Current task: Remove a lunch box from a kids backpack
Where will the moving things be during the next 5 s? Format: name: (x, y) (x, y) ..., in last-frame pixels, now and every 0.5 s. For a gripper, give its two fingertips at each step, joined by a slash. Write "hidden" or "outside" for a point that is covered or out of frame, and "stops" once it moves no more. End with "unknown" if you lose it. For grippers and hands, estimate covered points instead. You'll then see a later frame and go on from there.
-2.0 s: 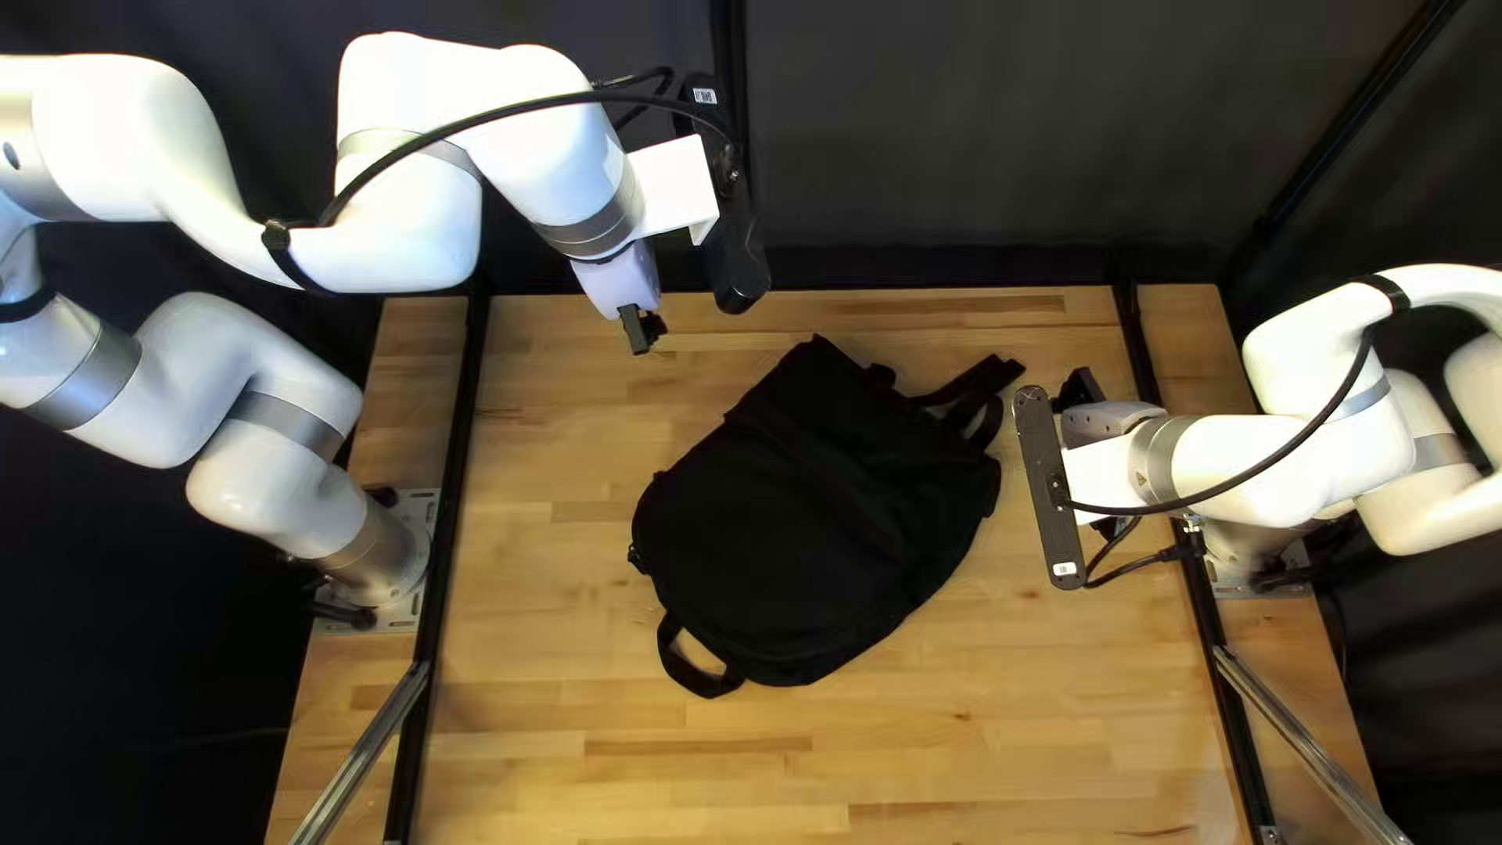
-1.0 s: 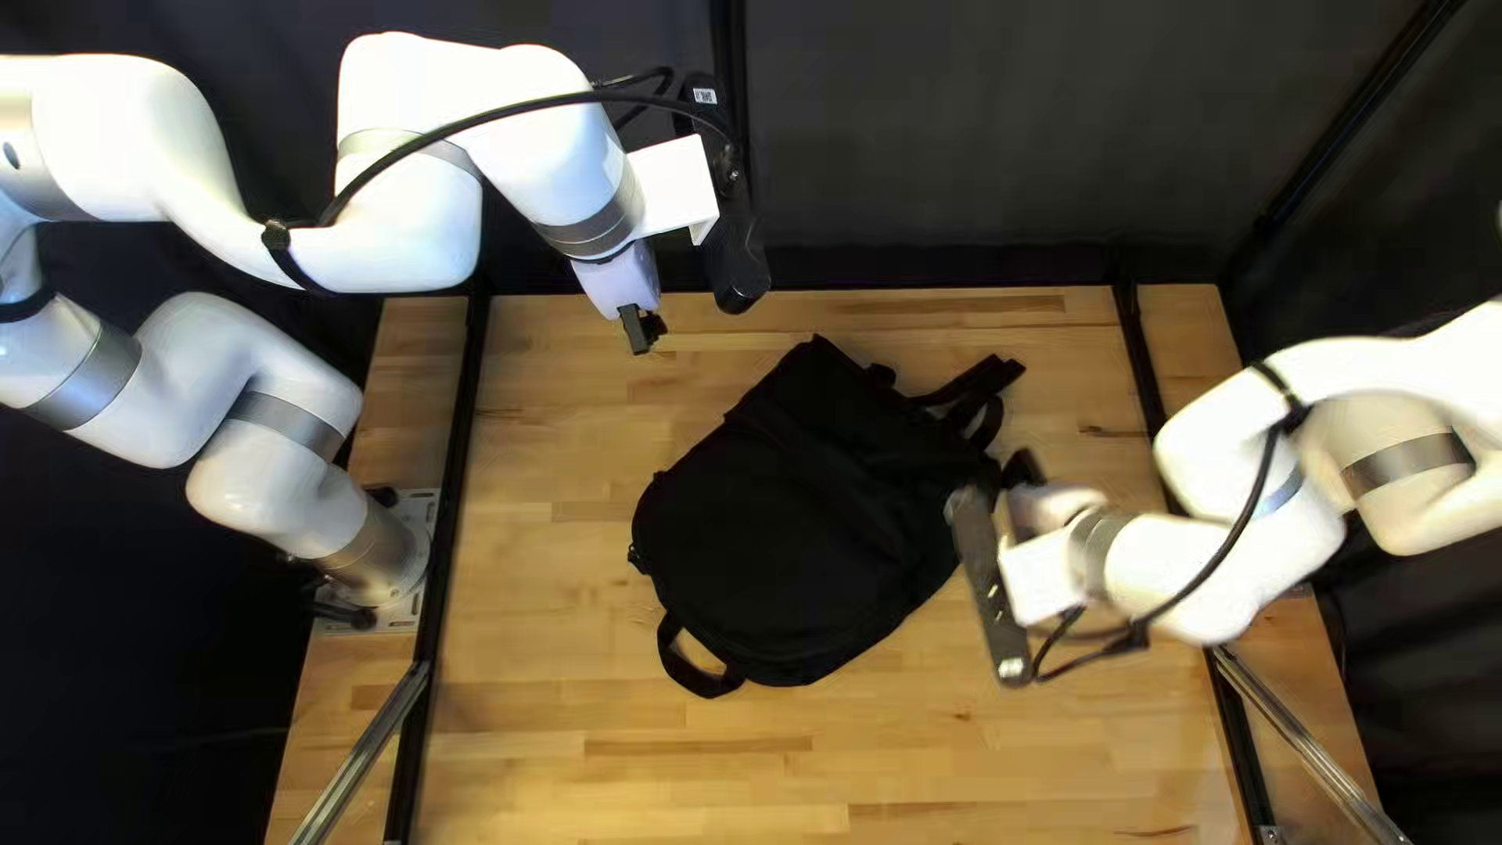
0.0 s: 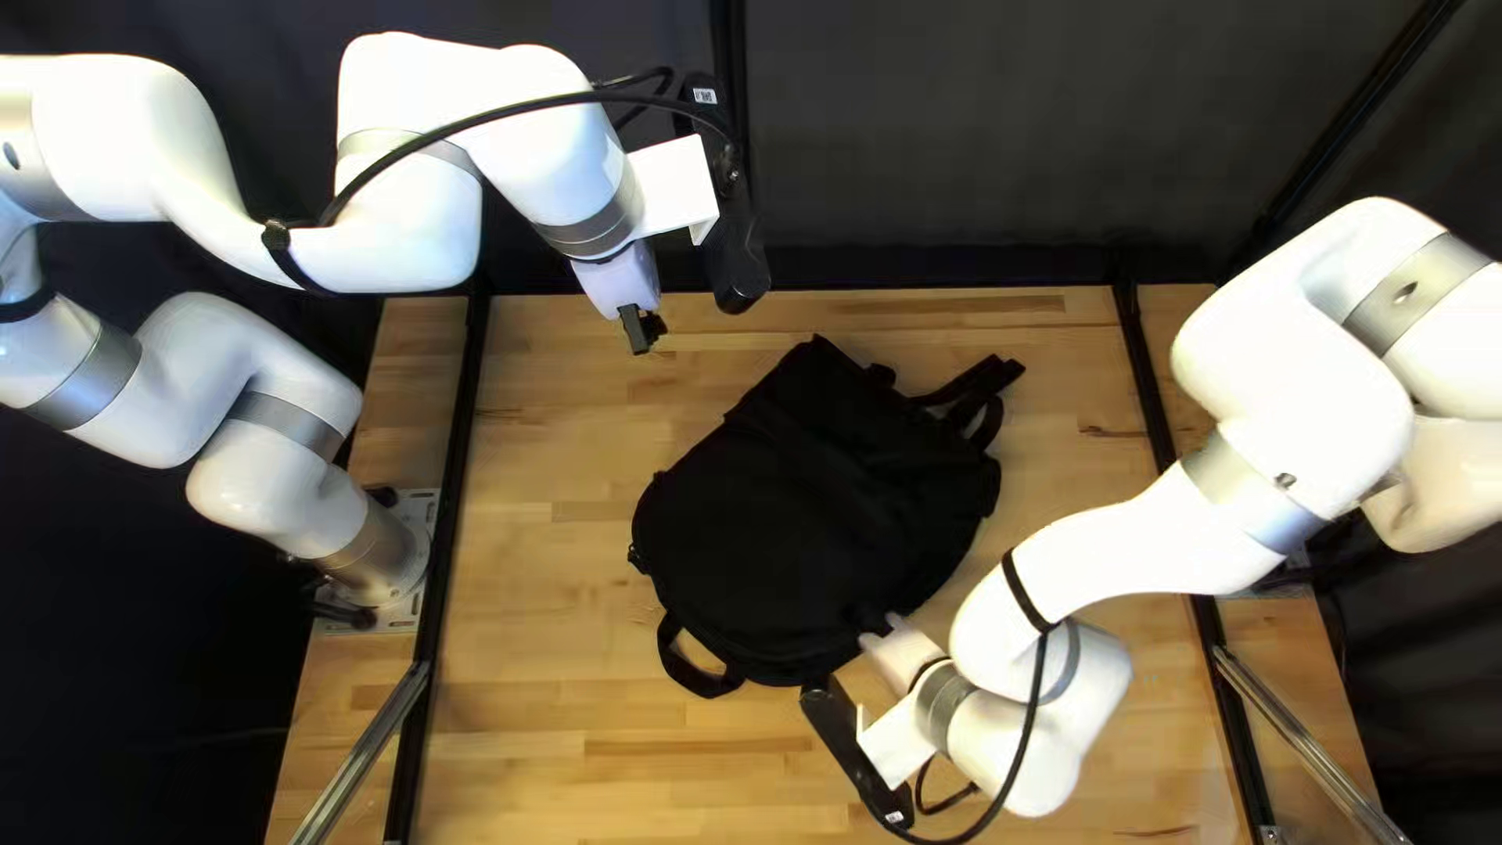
black backpack: (814, 512) (830, 493) (850, 479) stops
robot's right gripper: (864, 640)/(861, 635) (872, 588)/(872, 588) (939, 576)/(915, 531) (921, 637)/(879, 578) (786, 676)/(720, 636) (741, 649)/(670, 620) (782, 593)/(712, 560) (741, 586)/(668, 553) (716, 611)/(650, 570) (706, 601)/(645, 558) (678, 566)/(678, 565)

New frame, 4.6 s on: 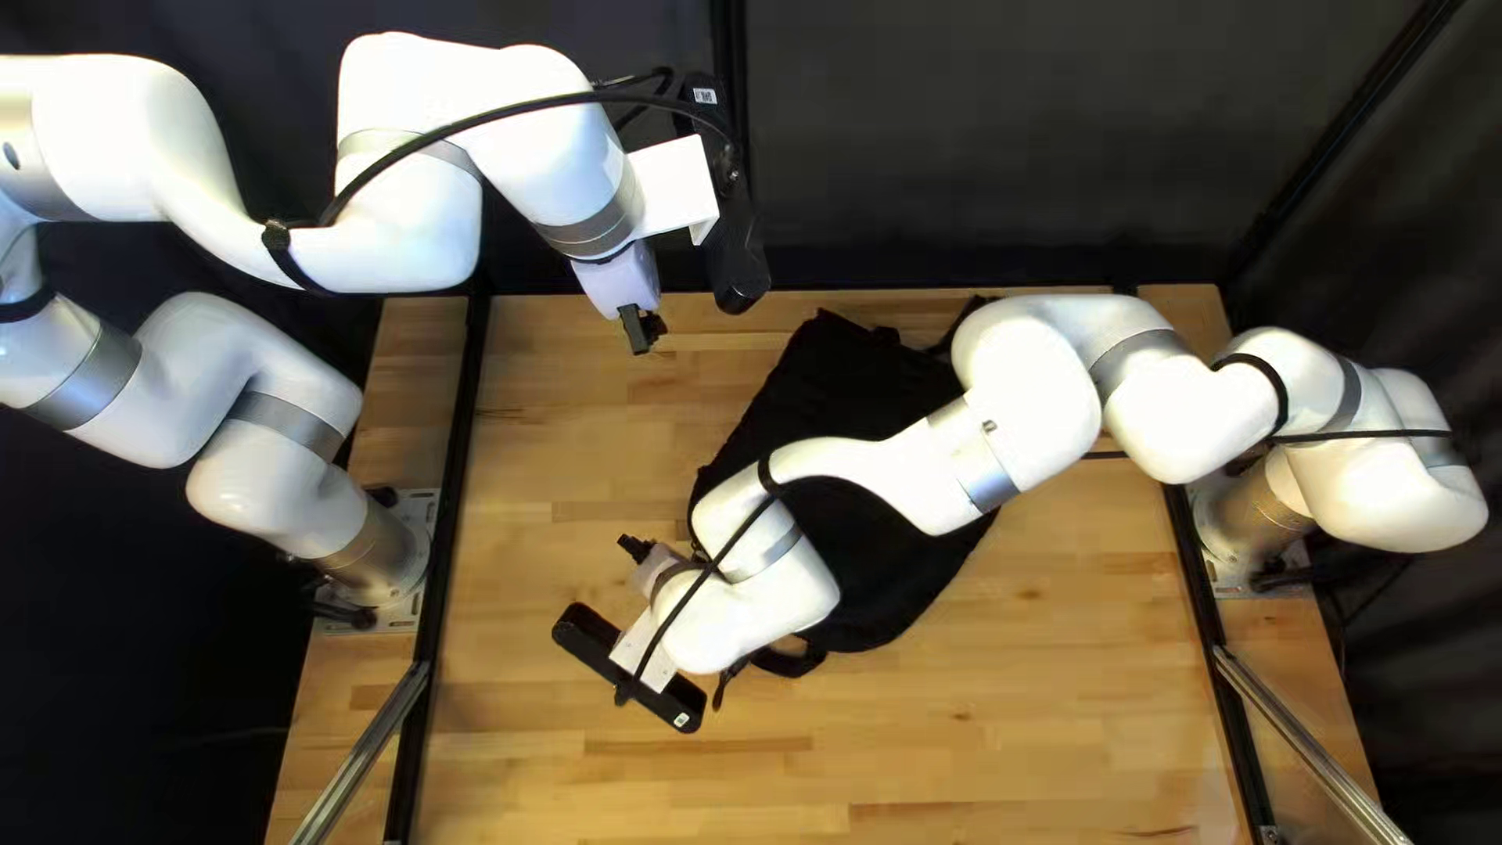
robot's right gripper: (706, 599)/(646, 556) (678, 566)/(678, 566) (696, 578)/(696, 578) (719, 597)/(719, 597) (740, 620)/(674, 577) (701, 611)/(638, 570) (703, 580)/(658, 534) (686, 556)/(686, 556) (741, 610)/(688, 556) (720, 610)/(665, 558) (713, 606)/(661, 553)

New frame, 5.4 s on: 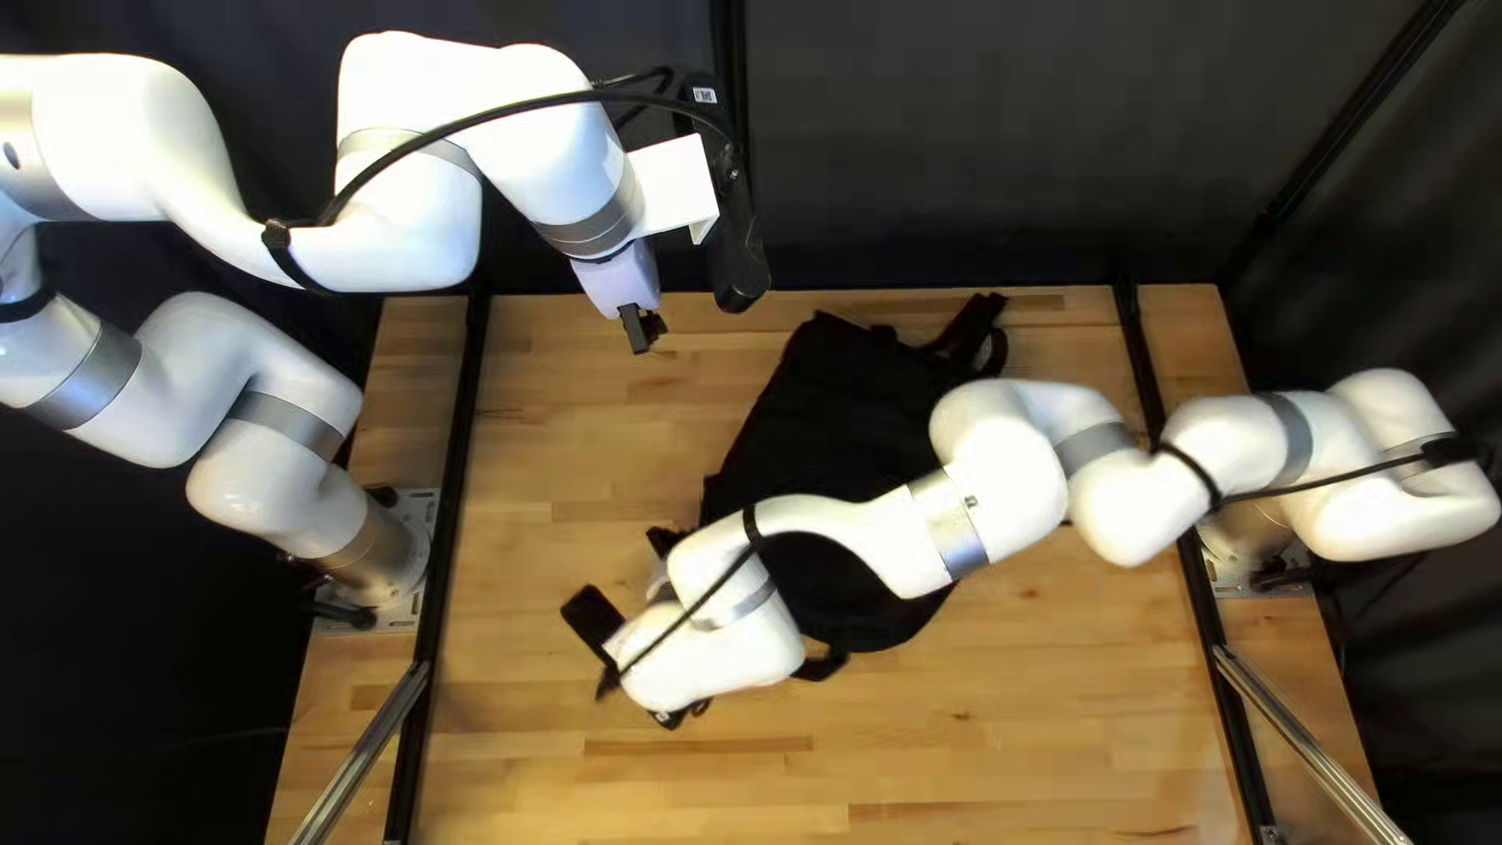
black backpack: (861, 479) (868, 469) (868, 469) (868, 469) (869, 469) (872, 469) (877, 468) (882, 468) stops
robot's left gripper: (628, 236)/(648, 328) (628, 236)/(648, 328) (628, 236)/(648, 328) (628, 236)/(648, 328) (628, 236)/(648, 328) (628, 236)/(648, 328) (630, 240)/(650, 331) (620, 264)/(621, 354) (690, 334)/(663, 415) (715, 385)/(677, 455) (746, 427)/(707, 494)
robot's right gripper: (733, 597)/(685, 543) (736, 578)/(689, 524) (716, 564)/(691, 535) (707, 549)/(707, 549) (718, 552)/(718, 552) (731, 578)/(731, 578) (763, 582)/(763, 582) (768, 576)/(768, 576) (770, 572)/(770, 572) stops

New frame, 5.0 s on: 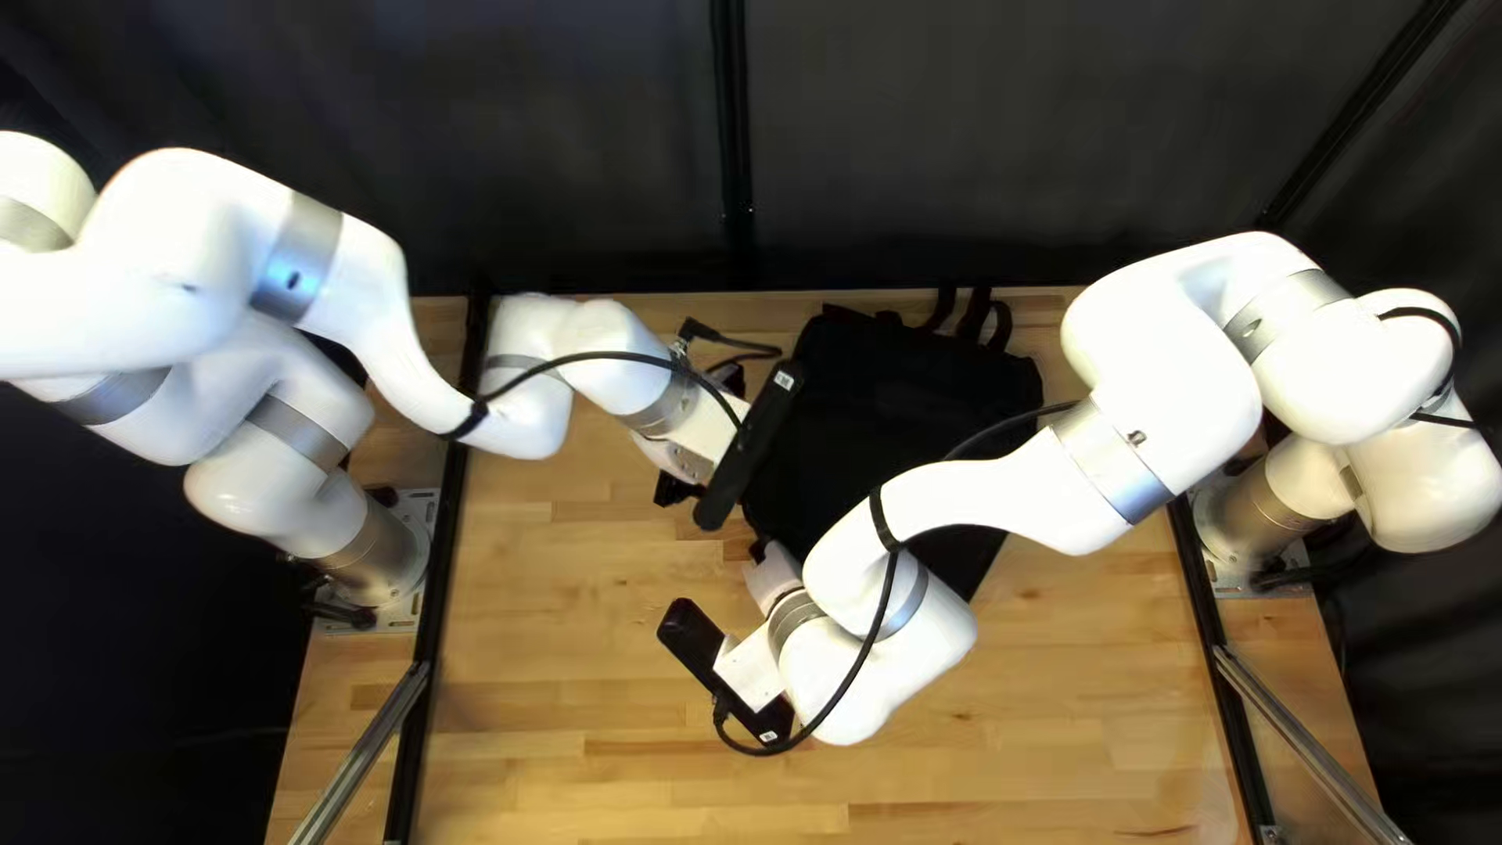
robot's left gripper: (742, 423)/(704, 491) (763, 438)/(722, 502) (751, 470)/(751, 470) stops
robot's right gripper: (771, 563)/(771, 563) (765, 547)/(765, 547) (762, 551)/(762, 551) (776, 553)/(776, 553) (801, 555)/(801, 555) (819, 564)/(819, 564) (831, 585)/(831, 585) (869, 592)/(869, 592) (892, 597)/(892, 597) (911, 604)/(911, 604) (939, 600)/(939, 600)

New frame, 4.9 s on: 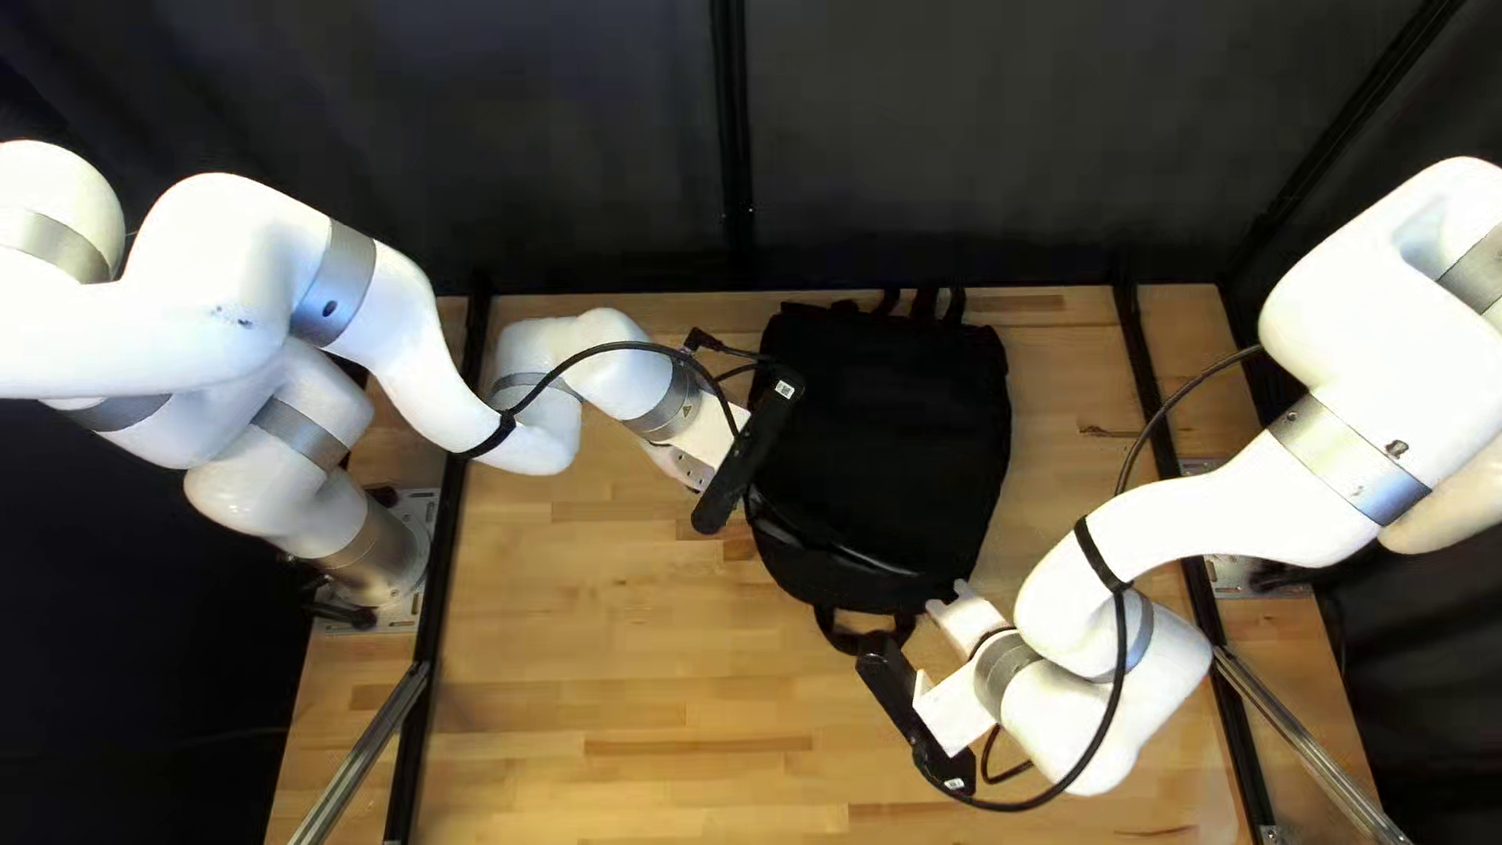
black backpack: (880, 455) (879, 454) (871, 449) (863, 441) (858, 437) (857, 437) (853, 434) (851, 431) (853, 430) (854, 429) (842, 415)
robot's right gripper: (936, 601)/(936, 601) (954, 579)/(954, 579) (968, 559)/(968, 559) (974, 534)/(974, 534) (982, 520)/(982, 520) (990, 517)/(990, 517) (992, 495)/(992, 495) (997, 476)/(997, 476) (1015, 487)/(1015, 487) (998, 465)/(998, 465) (994, 431)/(994, 431)

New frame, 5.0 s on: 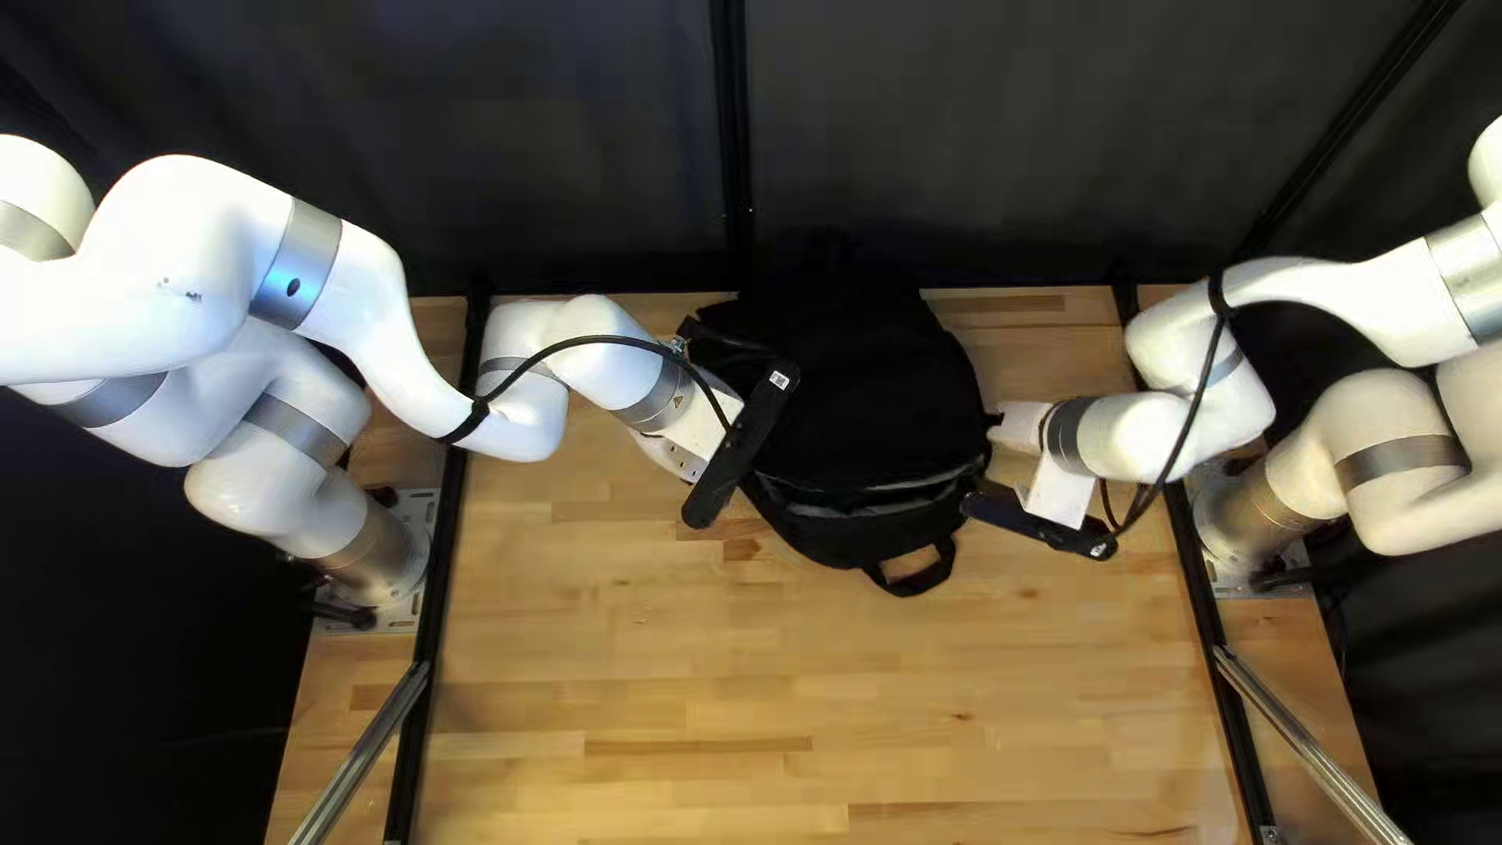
robot's left gripper: (735, 461)/(735, 461) (734, 462)/(734, 462) (737, 461)/(737, 461) (736, 462)/(736, 462) (739, 461)/(739, 461) (755, 420)/(715, 488) (768, 450)/(747, 530) (793, 464)/(781, 543) (799, 450)/(786, 529) (804, 468)/(787, 545) (799, 491)/(799, 491)
robot's right gripper: (995, 431)/(995, 431) (987, 415)/(987, 415) (981, 406)/(981, 406) (974, 400)/(974, 400) (983, 389)/(983, 389) (982, 396)/(982, 396) (983, 410)/(983, 410) (1022, 424)/(965, 384) (1053, 428)/(1000, 382) (1068, 446)/(1018, 391) (1078, 466)/(1028, 412)

